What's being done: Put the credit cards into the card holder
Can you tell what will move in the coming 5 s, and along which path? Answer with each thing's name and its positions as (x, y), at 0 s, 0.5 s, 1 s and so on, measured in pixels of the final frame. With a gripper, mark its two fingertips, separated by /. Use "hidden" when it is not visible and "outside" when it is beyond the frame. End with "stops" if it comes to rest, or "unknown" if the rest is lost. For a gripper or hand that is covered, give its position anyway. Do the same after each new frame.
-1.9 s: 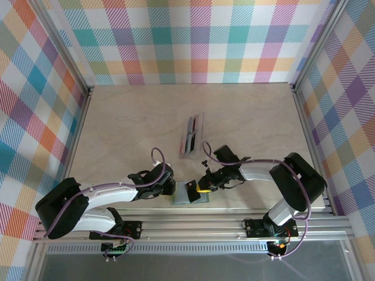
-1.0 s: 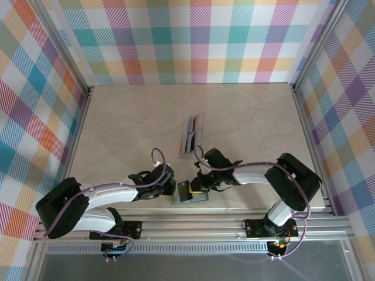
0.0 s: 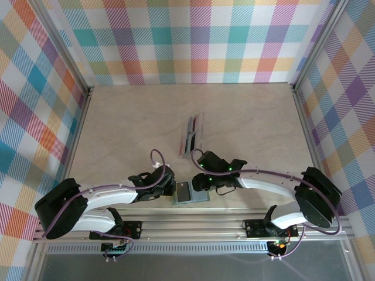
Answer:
robot's left gripper: (168, 185)/(173, 186) (168, 185)/(173, 186) (169, 185)/(173, 186) (170, 185)/(174, 185) (167, 183)/(174, 182) (150, 187)/(158, 185) (159, 178)/(167, 177) (177, 175)/(182, 175) (171, 185)/(176, 185) stops
robot's right gripper: (195, 185)/(204, 184) (209, 185)/(220, 183) (213, 187)/(213, 187) (201, 178)/(201, 178) (180, 181)/(180, 181) (169, 185)/(176, 185) (187, 173)/(189, 173) (190, 183)/(198, 182) (188, 185)/(198, 184) (183, 187)/(192, 187) (181, 189)/(183, 190)

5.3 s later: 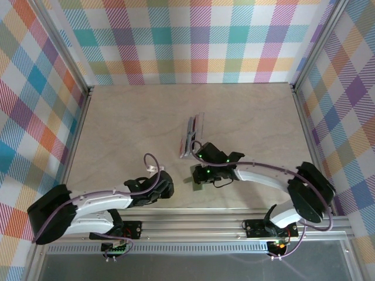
robot's left gripper: (162, 187)/(170, 187) (155, 187)/(164, 187) (156, 188)/(167, 187) (173, 179)/(186, 180) (181, 181)/(192, 182) stops
robot's right gripper: (195, 179)/(197, 179) (215, 177)/(218, 176) (185, 184)/(197, 179) (209, 173)/(219, 172) (208, 176)/(212, 176) (208, 176)/(214, 176) (211, 175)/(218, 174) (209, 179)/(214, 179) (208, 177)/(211, 177) stops

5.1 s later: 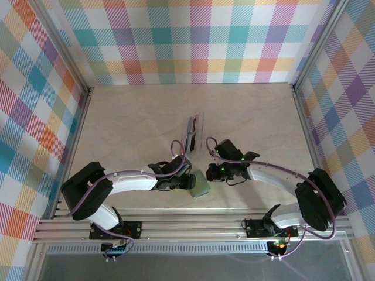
robot's left gripper: (182, 180)/(192, 182) (182, 180)/(192, 182) (182, 180)/(192, 182) (182, 180)/(192, 182) (182, 180)/(192, 182) (182, 180)/(192, 181) (180, 177)/(190, 177) (160, 165)/(179, 163) (118, 141)/(141, 134) (113, 148)/(135, 142) (124, 143)/(145, 138)
robot's right gripper: (208, 177)/(208, 177) (203, 180)/(203, 180) (201, 181)/(201, 181) (200, 182)/(200, 182) (198, 182)/(198, 182) (198, 182)/(198, 182) (196, 185)/(196, 185) (186, 180)/(198, 180) (196, 141)/(217, 140) (229, 144)/(250, 138) (225, 140)/(246, 136)

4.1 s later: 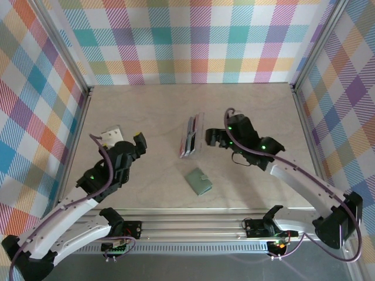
robot's left gripper: (113, 142)/(137, 135) (112, 145)/(135, 140) (134, 142)/(154, 137) (162, 166)/(177, 163) (177, 182)/(187, 179) (185, 178)/(192, 176) stops
robot's right gripper: (209, 133)/(231, 134) (230, 140)/(251, 134) (224, 141)/(244, 139) (211, 135)/(226, 137) (200, 170)/(207, 169) (201, 176)/(205, 174) (201, 176)/(205, 175) (203, 175)/(203, 175) (201, 177)/(201, 177) stops

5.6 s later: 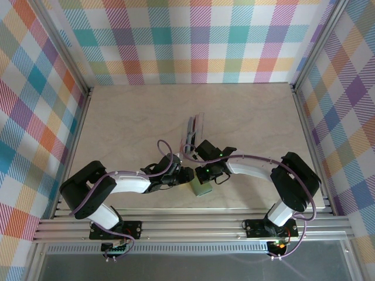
robot's left gripper: (188, 176)/(193, 175) (188, 176)/(193, 175) (189, 176)/(193, 175) (189, 170)/(189, 170) (195, 177)/(195, 177) stops

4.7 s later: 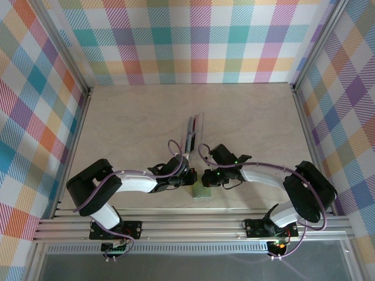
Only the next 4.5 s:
robot's left gripper: (196, 177)/(196, 177) (196, 177)/(196, 177) (196, 177)/(196, 177) (176, 165)/(187, 164) (148, 160)/(167, 156) (137, 154)/(158, 151) (117, 150)/(140, 144) (107, 153)/(130, 147) (100, 155)/(120, 147) (93, 144)/(114, 135)
robot's right gripper: (203, 184)/(203, 184) (203, 185)/(203, 185) (202, 186)/(202, 186) (199, 184)/(199, 184) (193, 184)/(200, 183) (191, 183)/(203, 180) (188, 181)/(205, 175) (209, 148)/(230, 143) (251, 143)/(272, 143) (251, 137)/(271, 138)

